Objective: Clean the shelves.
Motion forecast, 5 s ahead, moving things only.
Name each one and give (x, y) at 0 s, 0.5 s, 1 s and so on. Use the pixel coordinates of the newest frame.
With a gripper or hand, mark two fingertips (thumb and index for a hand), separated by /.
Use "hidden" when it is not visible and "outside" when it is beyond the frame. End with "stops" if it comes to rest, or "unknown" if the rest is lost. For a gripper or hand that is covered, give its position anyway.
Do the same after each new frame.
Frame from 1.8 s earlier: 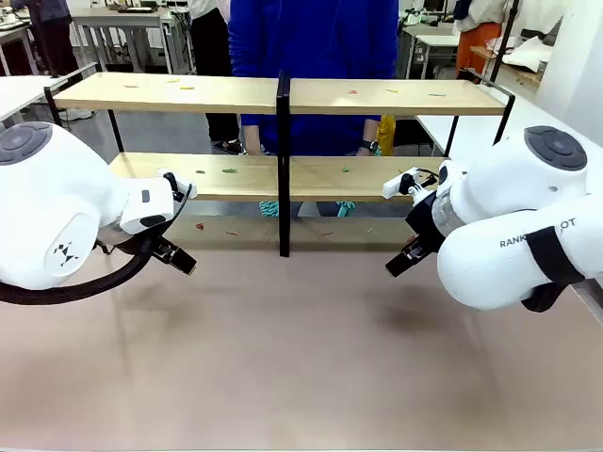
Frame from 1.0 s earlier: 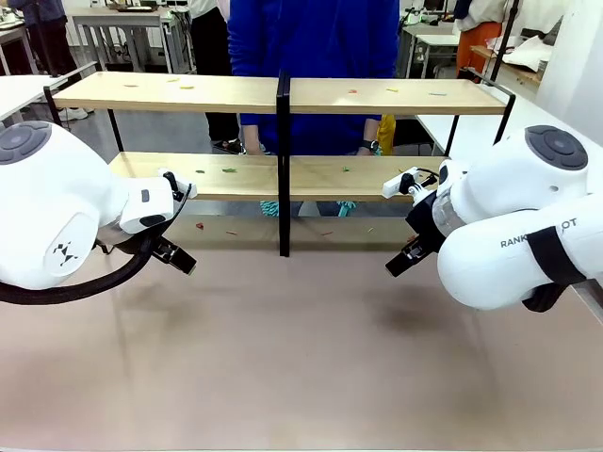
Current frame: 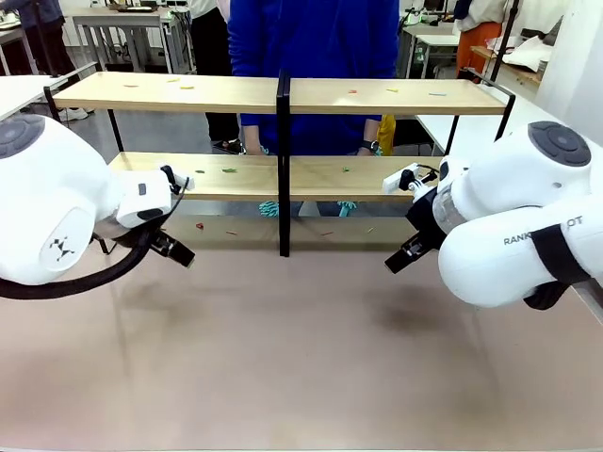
turquoise microfiber duster: (272, 188) (293, 168) (314, 148) (343, 65) hidden hidden hidden (258, 0) (252, 8) (245, 18) (241, 25)
hand on the left: (265, 173)/(259, 185) (282, 150)/(281, 162) (300, 126)/(304, 140) (325, 49)/(334, 60) outside outside (267, 0)/(258, 0) (276, 2)/(264, 0) (279, 9)/(266, 11) (278, 17)/(266, 25) (277, 24)/(266, 35)
robot's left gripper: (188, 261)/(155, 241) (144, 139)/(101, 109) (126, 116)/(79, 91) (75, 33)/(8, 24) (119, 69)/(57, 57) (146, 99)/(88, 84) (149, 111)/(92, 96) (148, 123)/(91, 107) (150, 120)/(93, 103) (150, 120)/(93, 103) (151, 97)/(92, 80)
robot's right gripper: (421, 240)/(390, 262) (519, 110)/(472, 138) (509, 107)/(463, 129) (508, 79)/(455, 90) (512, 79)/(459, 87) (519, 78)/(466, 84) (516, 84)/(464, 90) (516, 84)/(464, 90) (505, 65)/(447, 64) (484, 69)/(425, 67) (482, 73)/(423, 71)

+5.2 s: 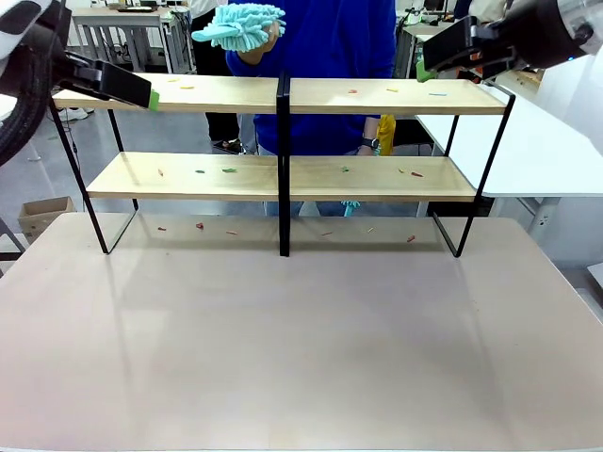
hand on the left: (277, 24)/(266, 36) (278, 25)/(267, 38) (279, 27)/(267, 40) (278, 28)/(267, 40) (277, 28)/(267, 41) (278, 29)/(268, 41) (280, 29)/(269, 41) (279, 29)/(268, 41) (277, 30)/(267, 42) (278, 31)/(268, 43) (278, 56)/(268, 68)
robot's left gripper: (152, 103)/(95, 87) (152, 105)/(95, 88) (152, 105)/(95, 88) (152, 105)/(95, 88) (154, 107)/(97, 91) (159, 59)/(139, 84) (154, 47)/(140, 85) (211, 30)/(202, 81) (224, 29)/(217, 71) (227, 41)/(222, 66) (228, 49)/(226, 56)
robot's right gripper: (482, 73)/(423, 71) (477, 78)/(419, 76) (473, 81)/(416, 80) (471, 86)/(414, 86) stops

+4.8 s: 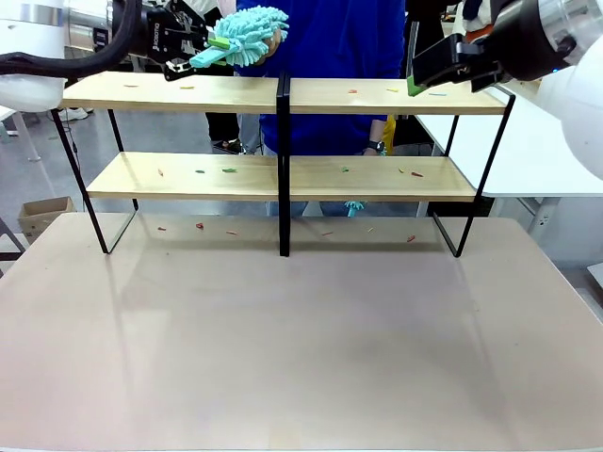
turquoise microfiber duster: (242, 37) hidden hidden hidden hidden hidden hidden (89, 173) (104, 186) (221, 202) (257, 205)
turquoise microfiber duster: (364, 186) (368, 193) (373, 201) (377, 207) (376, 207) (362, 203) (328, 191) (294, 179) hidden hidden hidden
hand on the left: (279, 31)/(269, 43) (276, 94)/(266, 105) (272, 157)/(264, 166) (270, 207)/(264, 215) (273, 207)/(267, 215) (274, 196)/(268, 204) (271, 168)/(266, 177) (268, 140)/(263, 149) (257, 127)/(249, 137) (268, 148)/(253, 153) (253, 150)/(240, 156)
hand on the right: (360, 171)/(365, 183) (368, 180)/(373, 193) (376, 189)/(382, 203) (383, 196)/(389, 211) (383, 195)/(390, 209) (383, 191)/(389, 205) (382, 184)/(388, 197) (382, 177)/(387, 189) (354, 169)/(356, 180) (360, 168)/(363, 179) (358, 169)/(361, 180)
robot's left gripper: (227, 51)/(226, 55) (217, 34)/(215, 41) outside outside outside outside outside outside outside (132, 230)/(130, 231) (248, 267)/(242, 266)

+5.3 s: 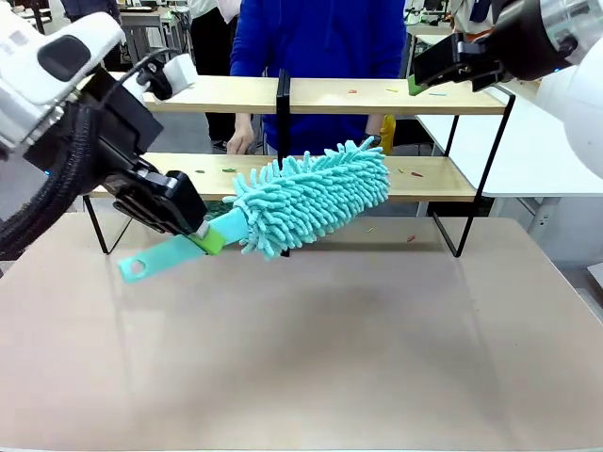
turquoise microfiber duster: (278, 206) (317, 199) (327, 179) (327, 169) (350, 174) (388, 181) (395, 198) (394, 217) (380, 240) (269, 223) (137, 171)
turquoise microfiber duster: (222, 196) (182, 200) (152, 205) (133, 208) (158, 203) (209, 192) (242, 195) (272, 202) (290, 205) hidden hidden
hand on the left: (245, 151)/(232, 158) outside outside outside outside outside outside outside outside outside (286, 169)/(279, 177)
hand on the right: (356, 169)/(360, 181) (355, 168)/(359, 179) (351, 166)/(355, 178) (351, 164)/(354, 176) outside outside outside outside (383, 190)/(388, 201) (381, 203)/(386, 212) (383, 196)/(388, 206)
robot's left gripper: (219, 247)/(214, 246) (278, 244)/(272, 244) (317, 218)/(309, 219) (321, 188)/(315, 189) (342, 208)/(336, 209) (382, 216)/(375, 217) (407, 228)/(400, 229) (395, 255)/(388, 255) (353, 250)/(346, 250) (195, 272)/(192, 271) outside

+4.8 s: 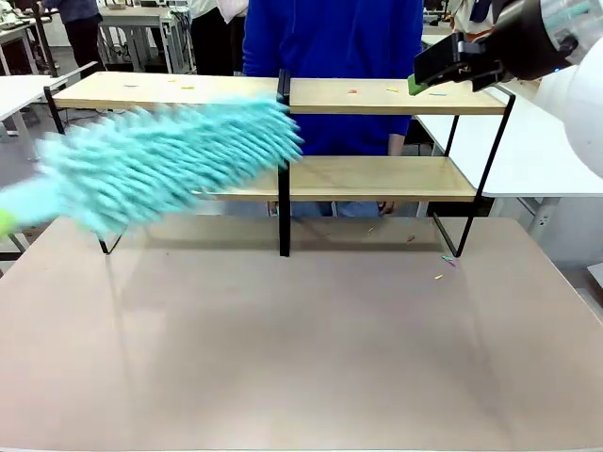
turquoise microfiber duster: (137, 171) hidden hidden (0, 42) (29, 95) (79, 182) (118, 251) (119, 247) (163, 213) (201, 192) (187, 187)
turquoise microfiber duster: hidden (351, 118) (337, 61) (334, 46) (363, 63) (405, 68) (444, 74) (472, 84) (497, 74) (453, 38) (378, 100)
yellow paper scrap: (392, 90) (392, 90) (392, 90) (392, 90) hidden hidden hidden hidden (503, 289) stops
hand on the left: (279, 204)/(272, 212) (297, 115)/(288, 124) (312, 40)/(306, 52) (337, 19)/(327, 32) (370, 25)/(357, 39) (404, 30)/(392, 46) (437, 32)/(427, 50) (467, 27)/(458, 44) (466, 22)/(455, 40) (414, 33)/(412, 44) (353, 96)/(351, 105)
hand on the right: (381, 204)/(385, 213) (386, 183)/(391, 195) (394, 175)/(399, 187) (401, 176)/(406, 188) (404, 177)/(409, 189) (406, 178)/(411, 189) (408, 178)/(413, 189) (409, 178)/(413, 189) (409, 178)/(414, 189) (410, 177)/(414, 189) (399, 188)/(404, 198)
robot's left gripper: (14, 230)/(14, 232) outside outside outside outside outside (6, 316)/(3, 316) (11, 313)/(7, 313) (114, 257)/(109, 257) (170, 228)/(164, 228) (182, 224)/(175, 225)

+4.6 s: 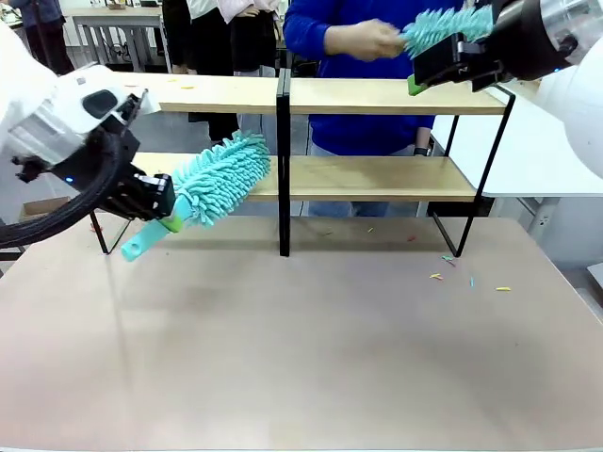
turquoise microfiber duster: (207, 188) (181, 187) (155, 186) (90, 178) (87, 177) (115, 187) (104, 222) (39, 110) hidden hidden hidden
turquoise microfiber duster: (441, 30) (362, 118) (283, 205) hidden (311, 179) (308, 179) (355, 195) (418, 197) (407, 177) (317, 194) (277, 203)
hand on the left: (401, 36)/(402, 45) (341, 111)/(338, 121) (280, 186)/(273, 196) (277, 201)/(270, 210) (292, 164)/(285, 174) (309, 141)/(297, 150) (359, 150)/(349, 159) (399, 150)/(390, 157) (379, 139)/(373, 148) (304, 167)/(297, 175) (269, 182)/(262, 191)
hand on the right: (410, 177)/(415, 188) (396, 190)/(401, 200) (383, 203)/(387, 212) (381, 207)/(386, 215) (384, 198)/(386, 208) (397, 181)/(400, 192) (403, 173)/(408, 184) (405, 171)/(410, 183) (403, 174)/(408, 186) (399, 188)/(400, 200) (384, 206)/(390, 216)
robot's left gripper: (177, 227)/(171, 228) (178, 226)/(172, 226) (137, 221)/(131, 223) (58, 216)/(49, 218) (80, 206)/(73, 208) (93, 213)/(86, 215) (16, 260)/(13, 261) outside outside outside outside

